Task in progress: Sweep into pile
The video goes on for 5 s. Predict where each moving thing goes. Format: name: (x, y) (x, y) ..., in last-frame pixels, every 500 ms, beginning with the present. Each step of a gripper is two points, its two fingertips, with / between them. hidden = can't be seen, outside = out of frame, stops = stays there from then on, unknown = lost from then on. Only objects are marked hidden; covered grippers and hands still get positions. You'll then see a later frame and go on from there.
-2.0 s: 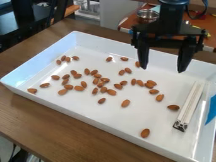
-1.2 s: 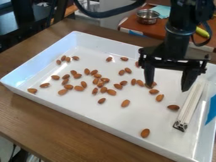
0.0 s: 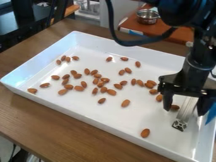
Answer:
silver aluminum bar: (189, 105) (189, 108) (181, 106) (160, 99) (128, 91) (98, 83) (69, 77) (71, 78) (93, 83) (121, 91) (149, 102)
brown almonds: (102, 82) (103, 82) (102, 82) (100, 81) (94, 79) (81, 76) (65, 75) (59, 76) (59, 78) stops
black robot gripper: (167, 111)/(200, 116) (177, 113)/(198, 116) (172, 111)/(190, 113) (151, 104)/(167, 107) (120, 95)/(134, 100) (90, 87)/(103, 92) (61, 80)/(73, 86) (63, 80)/(76, 87) (84, 86)/(100, 92) (112, 95)/(129, 99) (138, 108)/(157, 112)

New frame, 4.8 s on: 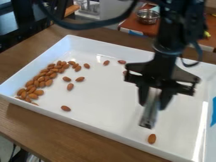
silver aluminum bar: (154, 101) (142, 105) (131, 109) (101, 101) (89, 91) (61, 83) (67, 79) (96, 74) (139, 69) (140, 74) (141, 79)
brown almonds: (59, 79) (59, 79) (58, 79) (58, 79) (58, 78) (55, 78) (51, 82) (50, 84) stops
white plastic tray: (120, 94) (120, 94) (120, 94) (120, 94) (119, 93) (119, 93) (118, 96) stops
black robot gripper: (142, 106)/(162, 110) (131, 110)/(150, 115) (120, 115)/(138, 120) (92, 107)/(107, 114) (81, 94)/(94, 100) (53, 85)/(66, 92) (58, 82)/(72, 88) (86, 79)/(102, 83) (130, 75)/(146, 78) (131, 81)/(146, 83) (132, 86)/(147, 89)

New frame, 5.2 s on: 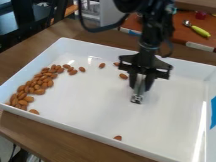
silver aluminum bar: (141, 82) (112, 76) (83, 70) (83, 67) (83, 64) (111, 87) (140, 110) (137, 117) (112, 110) (87, 100) (60, 91)
brown almonds: (49, 84) (47, 83) (44, 83) (42, 83) (39, 84) (39, 84) (39, 84) (39, 84) (39, 84) stops
black robot gripper: (132, 88)/(147, 91) (104, 81)/(118, 84) (75, 74)/(89, 78) (75, 72)/(90, 74) (75, 69)/(91, 71) (103, 93)/(119, 96) (130, 117)/(148, 121) (127, 124)/(145, 130) (103, 117)/(120, 123) (78, 103)/(93, 110) (51, 94)/(64, 102)

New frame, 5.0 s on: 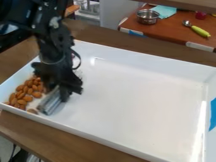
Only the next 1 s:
silver aluminum bar: (60, 91) (56, 87) (88, 73)
black robot gripper: (51, 94)/(64, 102) (46, 91)/(59, 98) (78, 78)/(95, 83)

